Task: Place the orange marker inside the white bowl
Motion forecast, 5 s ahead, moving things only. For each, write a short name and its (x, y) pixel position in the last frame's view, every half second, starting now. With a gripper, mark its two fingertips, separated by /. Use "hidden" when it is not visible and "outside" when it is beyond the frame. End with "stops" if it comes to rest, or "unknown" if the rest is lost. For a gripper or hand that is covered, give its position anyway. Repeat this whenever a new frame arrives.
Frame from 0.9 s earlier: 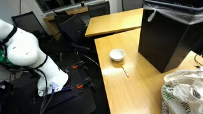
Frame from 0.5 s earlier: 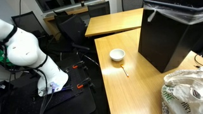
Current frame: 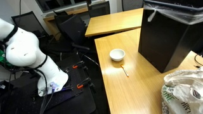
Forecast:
orange marker: (125, 71) (125, 71) (125, 71) (125, 71) (125, 71) (125, 71) (125, 71) (125, 71) (125, 71) (125, 71) (123, 65)
gripper: (92, 9)/(89, 6) (106, 28)/(107, 23) (113, 44)/(119, 37) (115, 54)/(124, 48) (113, 65)/(125, 63) (114, 69)/(125, 68) (117, 70)/(127, 68) (118, 69)/(129, 67) (121, 70)/(129, 69) (123, 72)/(128, 71) (126, 72)/(128, 72)

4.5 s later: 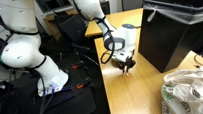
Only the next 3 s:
orange marker: (125, 71) (123, 65) (121, 60) (119, 54) (116, 54) (117, 55) (119, 56)
gripper: (123, 72)/(127, 71) (127, 72)/(128, 72) (128, 64)/(129, 63) (119, 55)/(121, 55) (117, 54)/(118, 54) (117, 54)/(119, 53) (116, 54)/(123, 50)

